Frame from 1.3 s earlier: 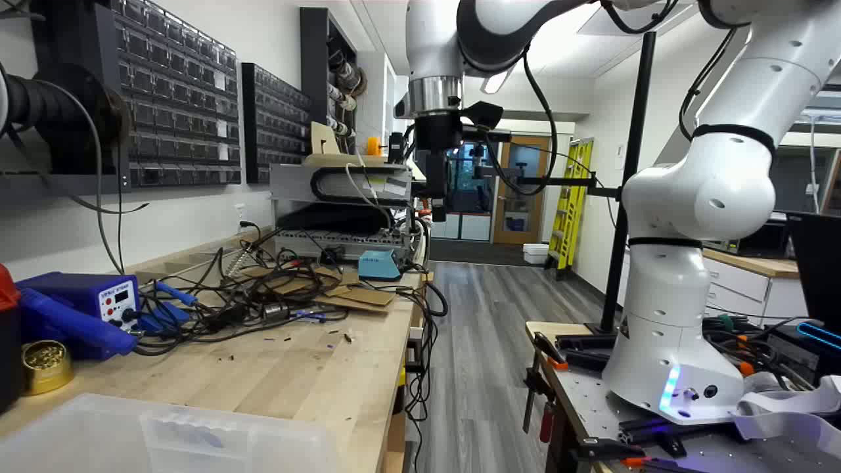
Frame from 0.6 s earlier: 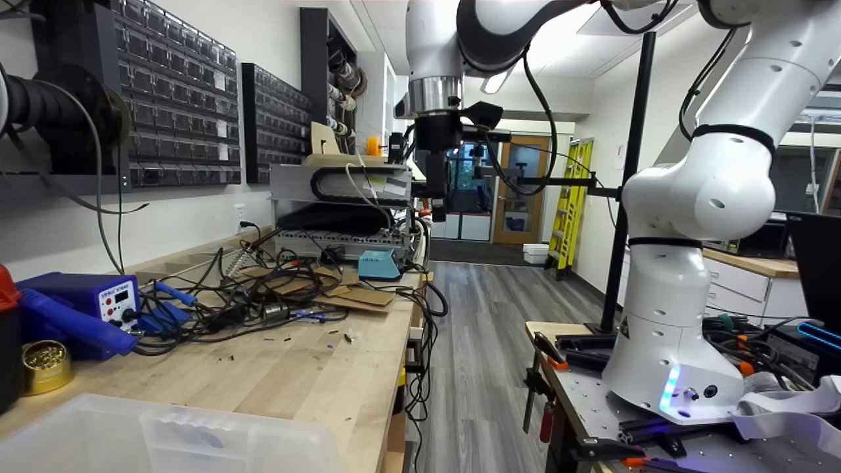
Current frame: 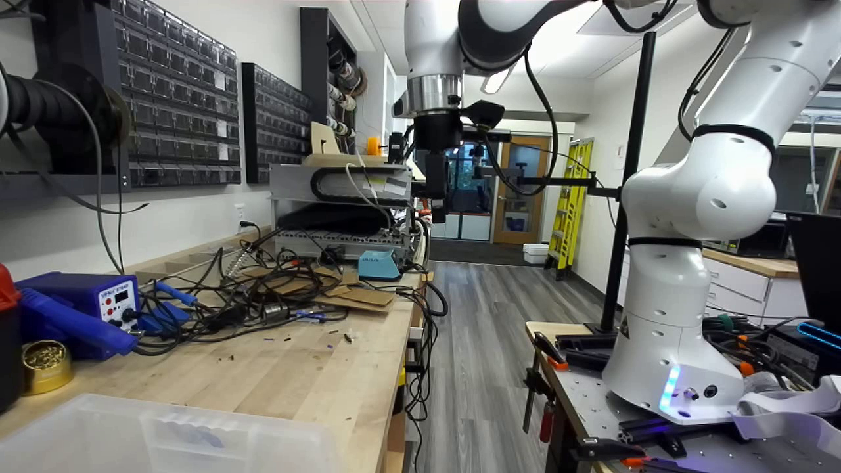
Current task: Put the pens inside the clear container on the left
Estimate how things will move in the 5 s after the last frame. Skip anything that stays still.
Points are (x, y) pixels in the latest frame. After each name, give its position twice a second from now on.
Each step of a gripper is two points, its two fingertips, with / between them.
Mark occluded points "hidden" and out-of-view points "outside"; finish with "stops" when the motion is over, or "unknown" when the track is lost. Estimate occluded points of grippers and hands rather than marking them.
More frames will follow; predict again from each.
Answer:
gripper: (442, 214)/(438, 222) (420, 220)/(409, 231) (395, 237)/(369, 252) (375, 254)/(338, 272) (375, 255)/(338, 273) (351, 271)/(310, 291) (316, 292)/(267, 315) (272, 321)/(212, 347) (243, 345)/(178, 376) (240, 372)/(176, 407) (238, 388)/(175, 424)

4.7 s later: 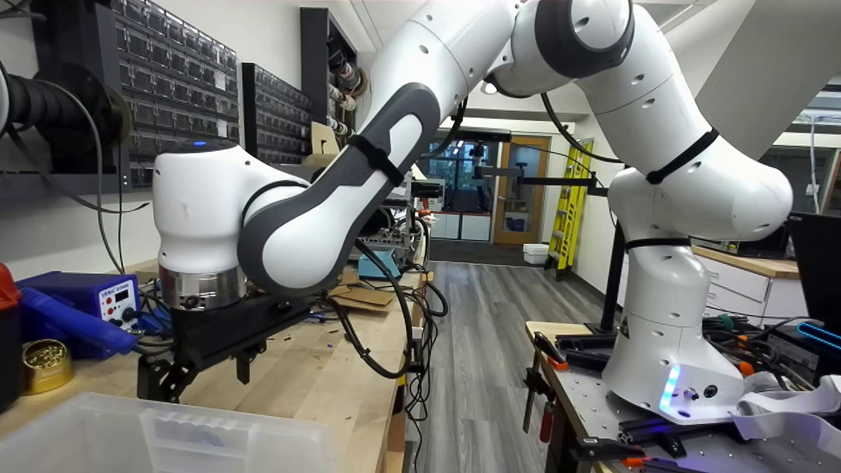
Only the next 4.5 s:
gray marker with red cap: (192, 430) (192, 430) (192, 430) (187, 420) (170, 360) (164, 335) (157, 310) (157, 330) (159, 394) (162, 436)
purple pen: (201, 426) (201, 426) (201, 426) (195, 417) (179, 359) (177, 332) (174, 306) (178, 325) (183, 386) (185, 427)
gripper: (240, 380)/(176, 415) (235, 395)/(171, 432) (216, 413)/(180, 432) (198, 417)/(180, 425) (180, 357)/(162, 363) (165, 285)/(145, 288) (155, 276)/(132, 278) (166, 324)/(142, 330) (164, 380)/(138, 392) (166, 453)/outside

